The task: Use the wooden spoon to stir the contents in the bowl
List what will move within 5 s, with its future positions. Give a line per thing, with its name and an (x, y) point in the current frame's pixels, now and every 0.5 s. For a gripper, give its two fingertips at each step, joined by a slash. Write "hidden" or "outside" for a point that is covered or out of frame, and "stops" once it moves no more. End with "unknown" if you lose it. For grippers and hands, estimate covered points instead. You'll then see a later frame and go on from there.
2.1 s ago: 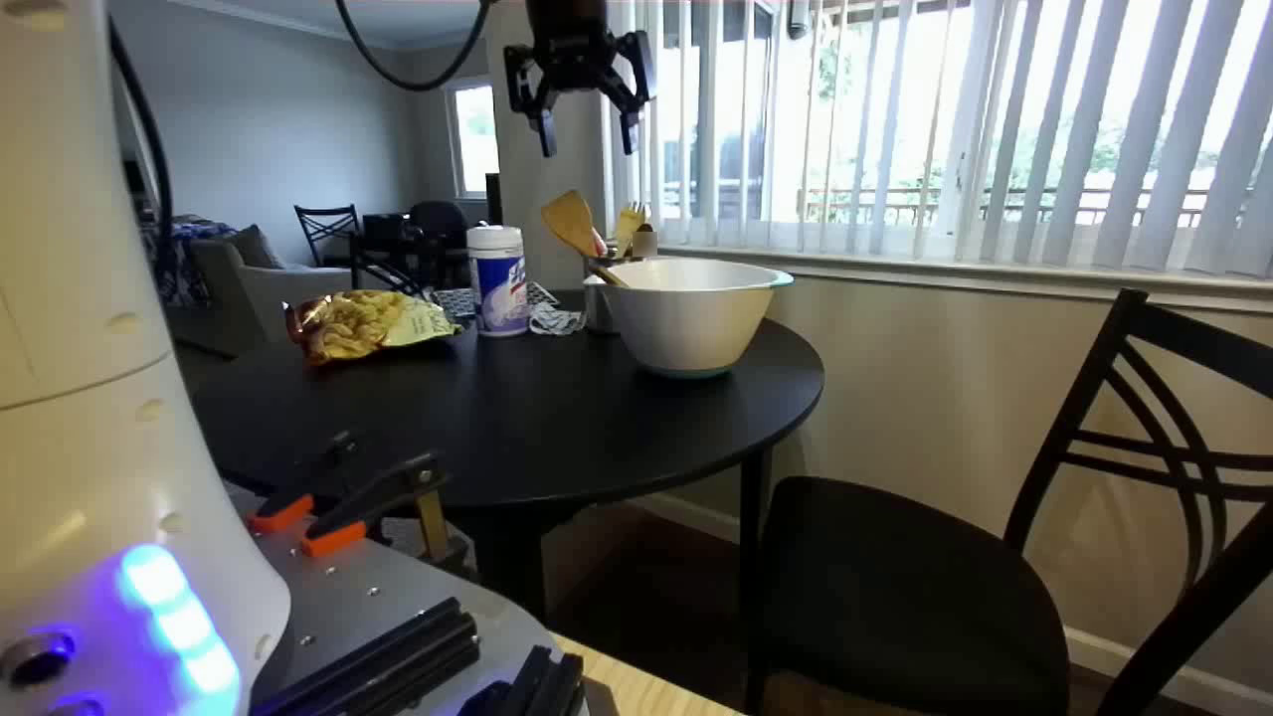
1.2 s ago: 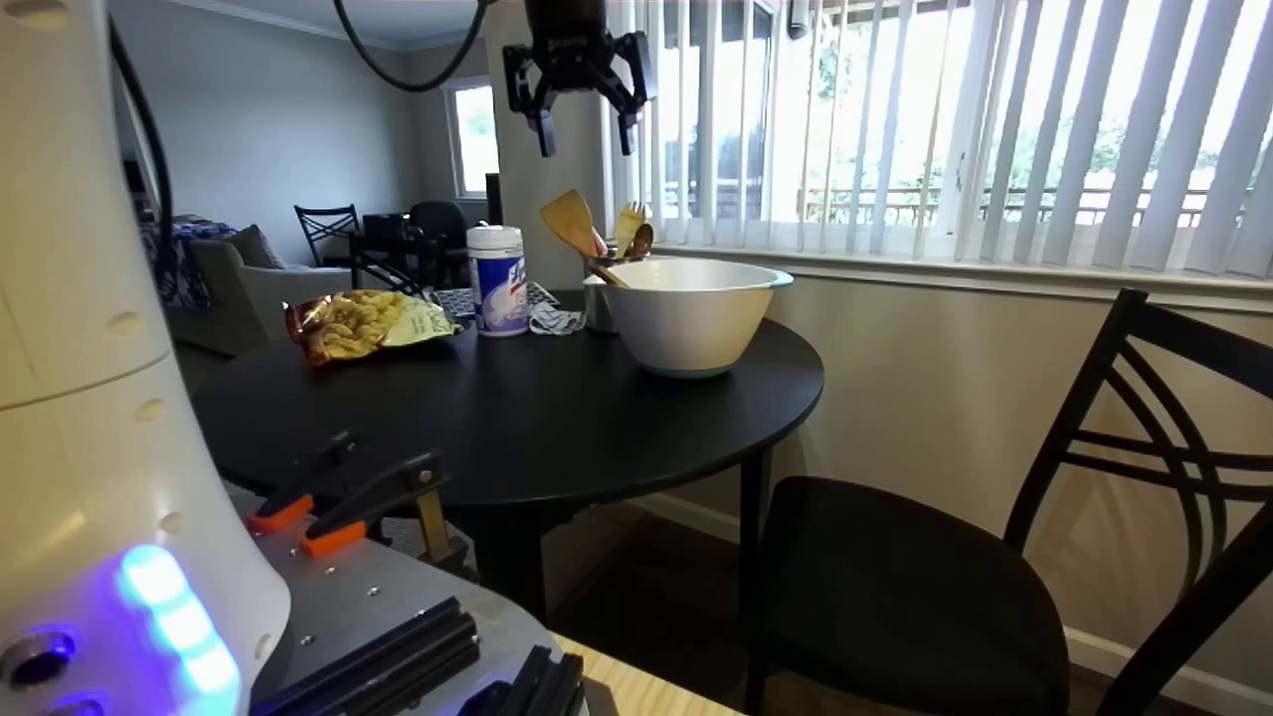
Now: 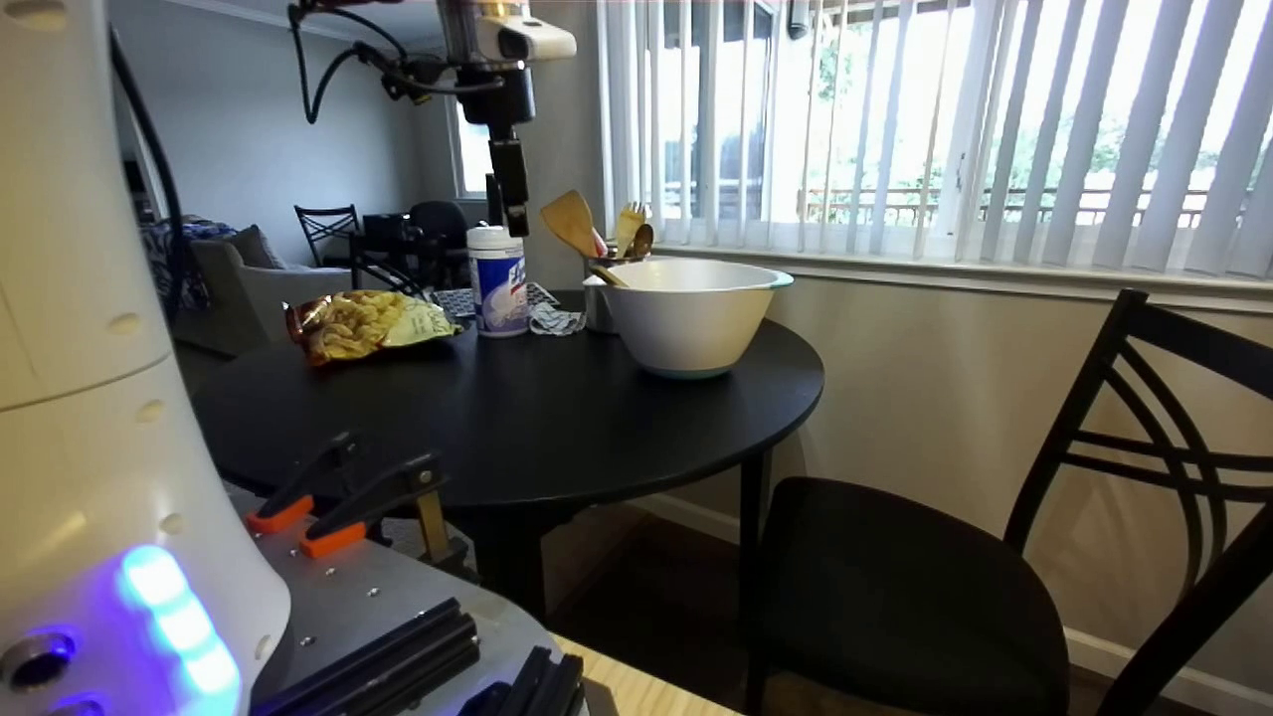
gripper: (518, 235)/(512, 214) (564, 261)/(579, 239) (566, 265)/(584, 244) (563, 278)/(596, 250) (545, 278)/(593, 247) (569, 266)/(613, 228) (534, 292)/(572, 252) (559, 291)/(593, 248) (586, 286)/(619, 244) (596, 289)/(629, 247) (602, 285)/(625, 256)

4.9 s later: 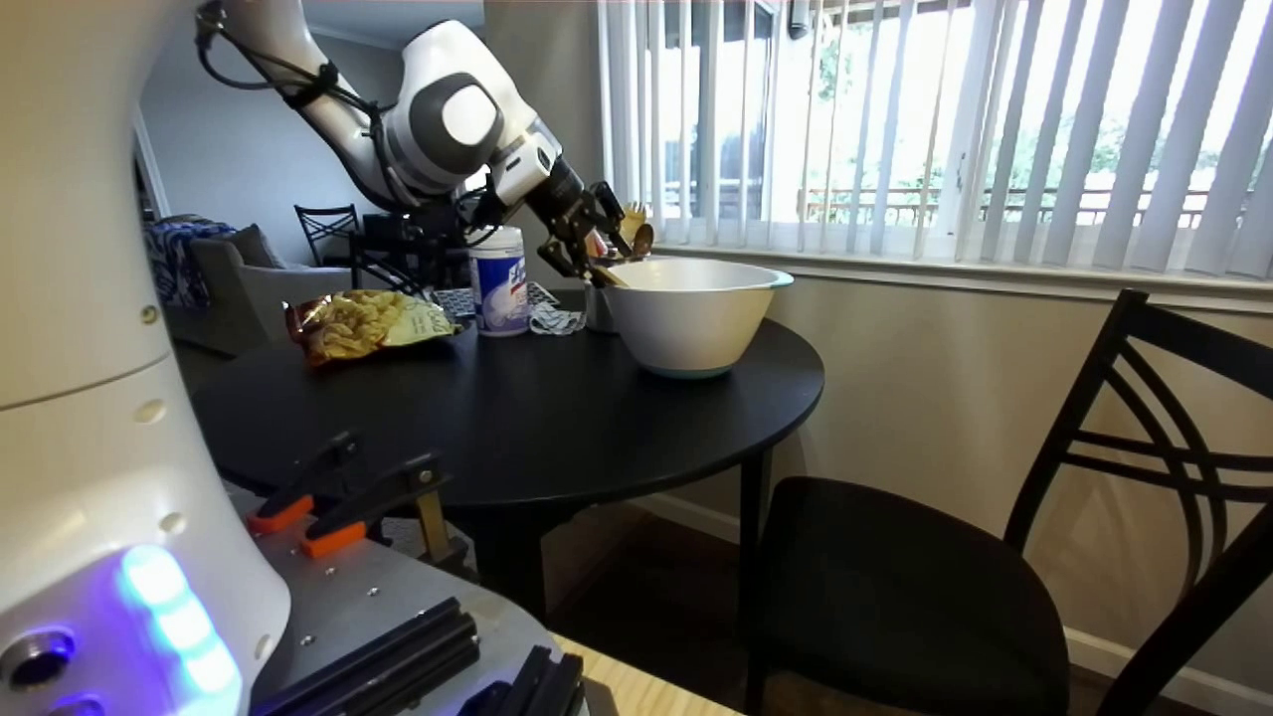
wooden spoon: (662, 308) (662, 301) (664, 293) (684, 265) (695, 234) (682, 246) (662, 265) (638, 274) (638, 274) (658, 274) (682, 274)
gripper: (601, 285)/(625, 254) (615, 269)/(624, 257) (622, 250)/(626, 244) (643, 210)/(648, 205) (670, 156)/(677, 153) (665, 181)/(673, 178) (653, 206)/(660, 206) (625, 203)/(632, 203) (624, 208)/(630, 208) (650, 207)/(657, 206) (678, 210)/(686, 208)

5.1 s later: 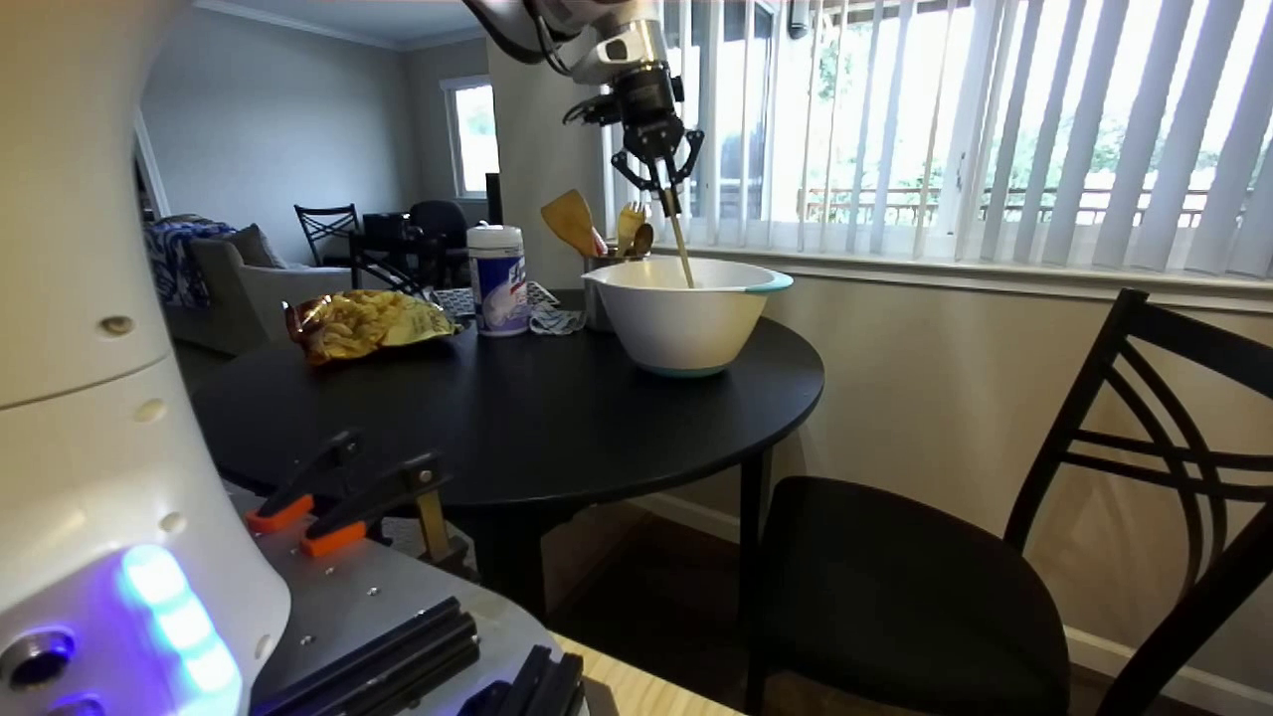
wooden spoon: (688, 274) (651, 274) (615, 273) (616, 272) (655, 268) (690, 270) (664, 269) (626, 268) (646, 269) (679, 271) (682, 272)
white mixing bowl with teal handle: (684, 312) (680, 312) (667, 312) (648, 312) (648, 310) (669, 307) stops
gripper: (671, 216)/(678, 214) (633, 212)/(641, 210) (601, 207)/(608, 206) (605, 208)/(612, 207) (646, 207)/(652, 205) (685, 205)/(692, 202) (656, 212)/(663, 210) (610, 209)/(616, 208) (616, 209)/(622, 207) (670, 211)/(676, 209) (677, 213)/(683, 211)

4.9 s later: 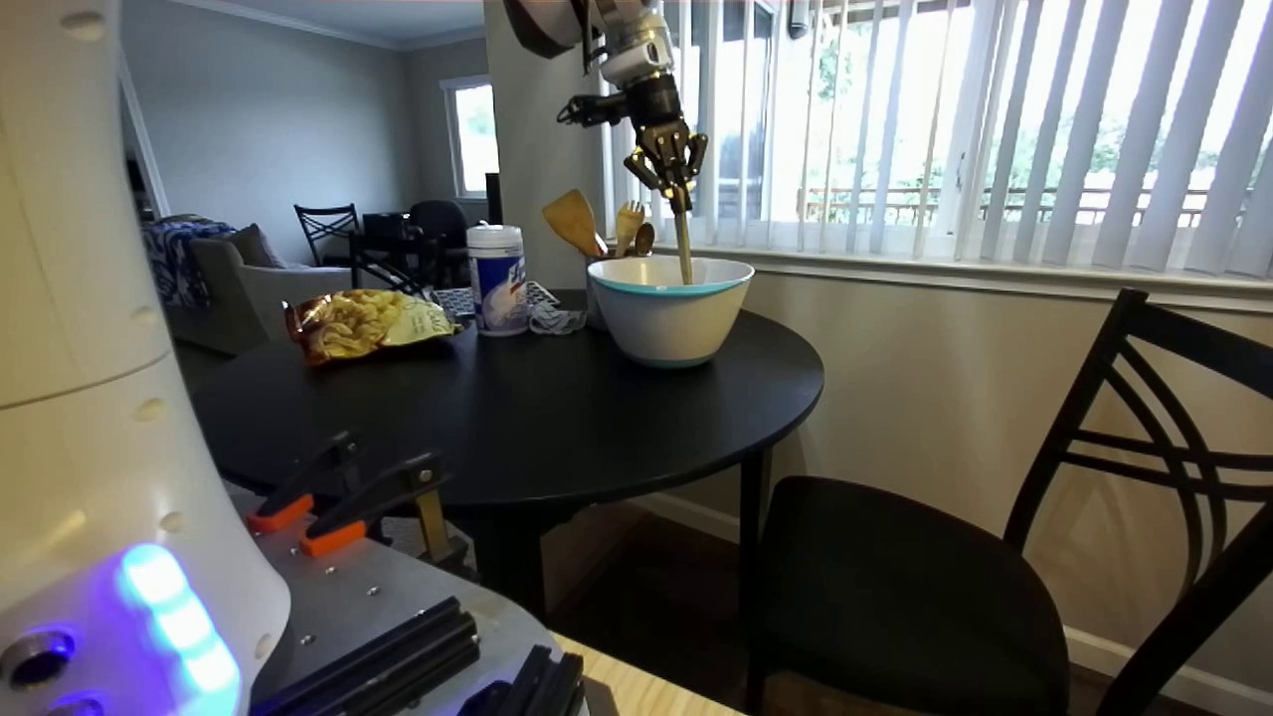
wooden spoon: (686, 273) (644, 269) (624, 267) (671, 262) (707, 262) (681, 262) (656, 262) (651, 264) (651, 265) stops
white mixing bowl with teal handle: (670, 306) (665, 306) (662, 306) (672, 305) (689, 304) (696, 304) (692, 305) (685, 306) (685, 306) (691, 306) (697, 306)
gripper: (680, 214)/(687, 212) (634, 208)/(639, 207) (607, 206)/(613, 204) (652, 201)/(658, 199) (696, 202)/(703, 200) (670, 201)/(677, 199) (630, 194)/(636, 192) (628, 201)/(634, 200) (679, 184)/(686, 182) (708, 192)/(715, 189) (648, 205)/(655, 203)

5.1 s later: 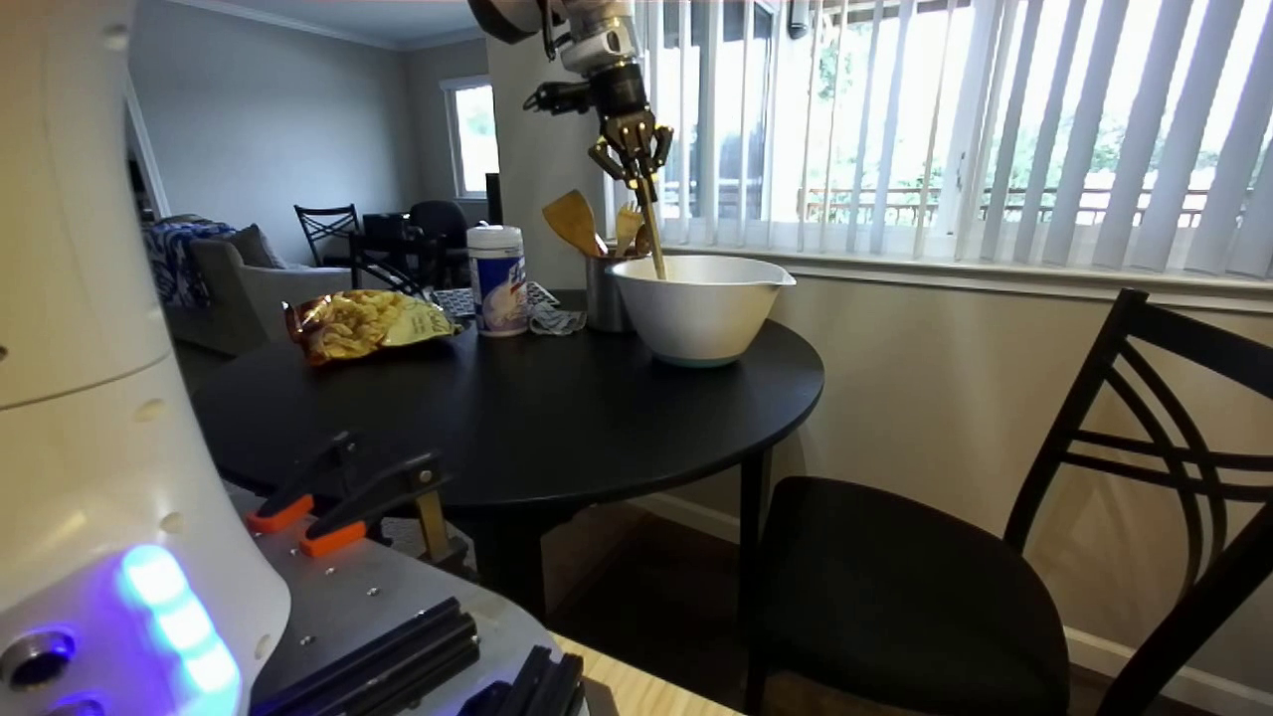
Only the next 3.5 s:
wooden spoon: (660, 268) (667, 271) (674, 273) (670, 276) (665, 279) (661, 291) (660, 302) (660, 302)
gripper: (645, 205)/(652, 203) (630, 209)/(637, 208) (658, 213)/(664, 211) (671, 217)/(677, 214) (638, 221)/(657, 213) (622, 223)/(666, 209) (602, 178)/(657, 164) (592, 168)/(649, 156)

